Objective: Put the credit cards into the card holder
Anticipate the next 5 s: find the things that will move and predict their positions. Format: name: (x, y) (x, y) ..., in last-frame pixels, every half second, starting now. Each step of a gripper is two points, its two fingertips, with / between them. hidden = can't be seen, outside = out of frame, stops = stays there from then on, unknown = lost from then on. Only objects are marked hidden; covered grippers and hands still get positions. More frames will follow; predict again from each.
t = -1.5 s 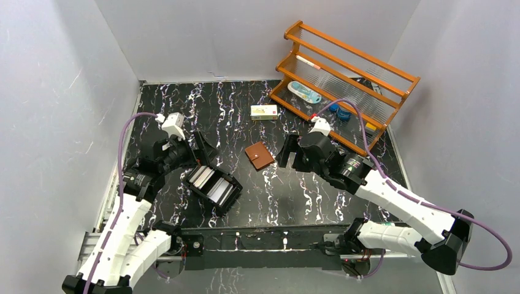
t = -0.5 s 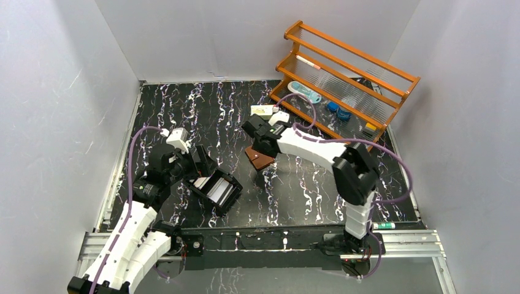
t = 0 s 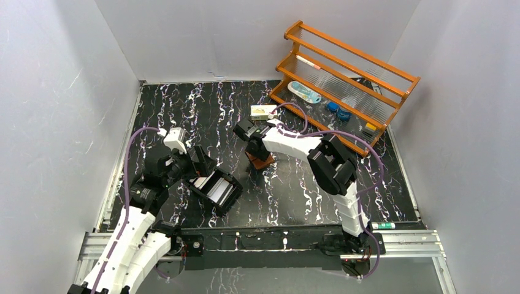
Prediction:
brown leather card holder: (260, 158) (266, 161) (271, 165) (283, 170) (288, 183) (284, 199) (284, 199) (278, 199) (295, 177) (285, 185) (289, 180)
robot's left gripper: (194, 162)/(216, 161) (193, 161)/(215, 160) (201, 161)/(219, 161) (215, 145)/(228, 143) (226, 149)/(236, 147) (243, 154)/(253, 153) (242, 157)/(252, 157) (242, 157)/(251, 157) (249, 154)/(259, 152) (259, 167)/(272, 165) (273, 170)/(287, 166)
robot's right gripper: (255, 152)/(263, 157) (261, 156)/(261, 156) (277, 149)/(277, 149) (292, 143)/(292, 143) (293, 174)/(296, 175) (282, 169)/(297, 171) (282, 195)/(296, 196) (285, 195)/(285, 195) (296, 179)/(296, 179) (291, 183)/(291, 183) (290, 173)/(290, 173)

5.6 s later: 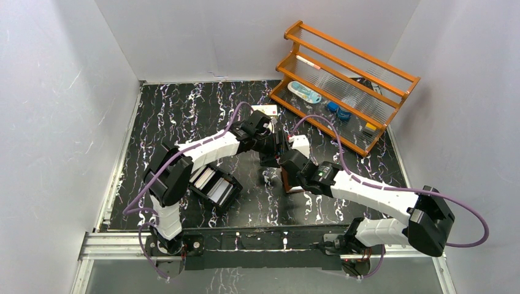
robot's left gripper: (281, 166)/(294, 162) (292, 174)/(294, 174) (285, 177)/(286, 177) (282, 178)/(284, 178) (276, 182)/(279, 182) (273, 182)/(277, 181) stops
robot's right gripper: (292, 175)/(292, 175) (288, 176)/(294, 176) (297, 176)/(308, 178) (293, 180)/(300, 182) (284, 178)/(287, 178) (283, 181)/(289, 183) (275, 179)/(284, 181) (283, 180)/(284, 180) (280, 180)/(285, 182) (277, 178)/(281, 180) (285, 177)/(288, 178)

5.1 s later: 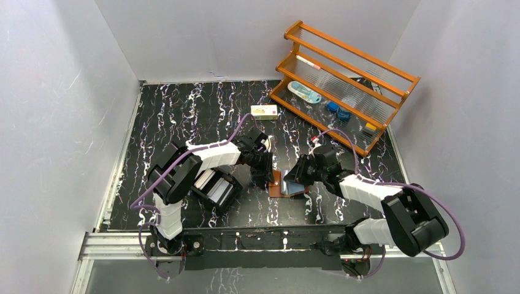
robot's left gripper: (272, 181)/(273, 181) (271, 181)/(273, 181) (271, 181)/(273, 181) (269, 180)/(274, 181) (254, 154)/(264, 156) (208, 167)/(224, 173) (196, 169)/(213, 178) (200, 169)/(211, 175) (200, 168)/(210, 173) (201, 169)/(209, 174) (201, 168)/(206, 171)

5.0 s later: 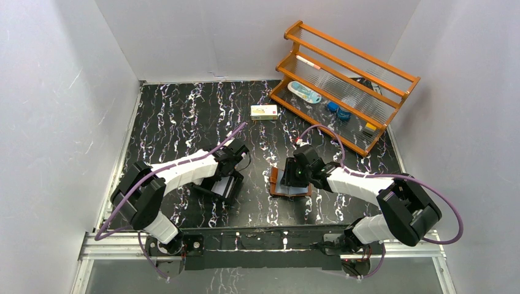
black credit card: (228, 188) (228, 188) (227, 186) (226, 183) (226, 181) (227, 167) (236, 156) (253, 161) (271, 174) (274, 182) (271, 183)
robot's left gripper: (201, 168)/(207, 172) (202, 168)/(206, 171) (198, 168)/(208, 175) (201, 168)/(204, 171) (202, 167)/(203, 169) (207, 166)/(208, 167) (210, 153)/(212, 154) (231, 150)/(232, 150) (263, 164)/(264, 163) (270, 173)/(270, 172) (268, 176)/(269, 175)

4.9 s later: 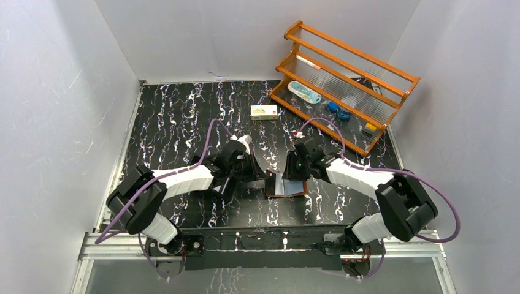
black credit card: (271, 184) (272, 181) (279, 177) (281, 180) stops
robot's left gripper: (266, 176)/(267, 176) (268, 175)/(269, 174) (274, 171)/(275, 171) (278, 174)/(279, 174) (277, 178)/(278, 178) (276, 178)/(277, 178) (273, 179)/(274, 179) (272, 180)/(273, 179) (271, 180)/(272, 179) (273, 179)/(275, 179) (277, 178)/(278, 178)
robot's right gripper: (283, 177)/(289, 178) (293, 180)/(297, 180) (297, 185)/(300, 186) stops

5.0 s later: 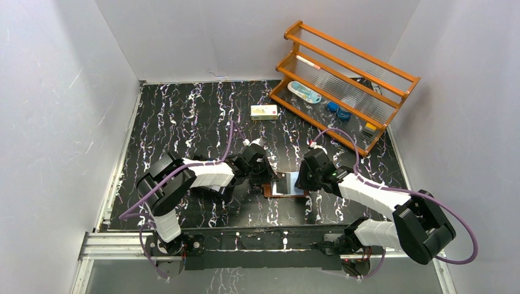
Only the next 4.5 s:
black credit card: (283, 184) (284, 184) (287, 184) (285, 184) (284, 184) (285, 185) (287, 186) (289, 189) stops
robot's left gripper: (277, 178)/(278, 178) (278, 178)/(279, 177) (281, 179)/(283, 179) (278, 181)/(284, 179) (281, 181)/(288, 179) (281, 182)/(288, 180) (279, 183)/(288, 181) (284, 188)/(293, 186) (288, 186)/(297, 183) (278, 182)/(290, 180)
robot's right gripper: (296, 185)/(300, 186) (296, 184)/(301, 185) (294, 186)/(298, 187) (302, 188)/(306, 188) (300, 189)/(303, 190) (301, 191)/(304, 191) (305, 185)/(309, 185) (305, 191)/(308, 192) (303, 192)/(305, 192) (303, 183)/(308, 185)

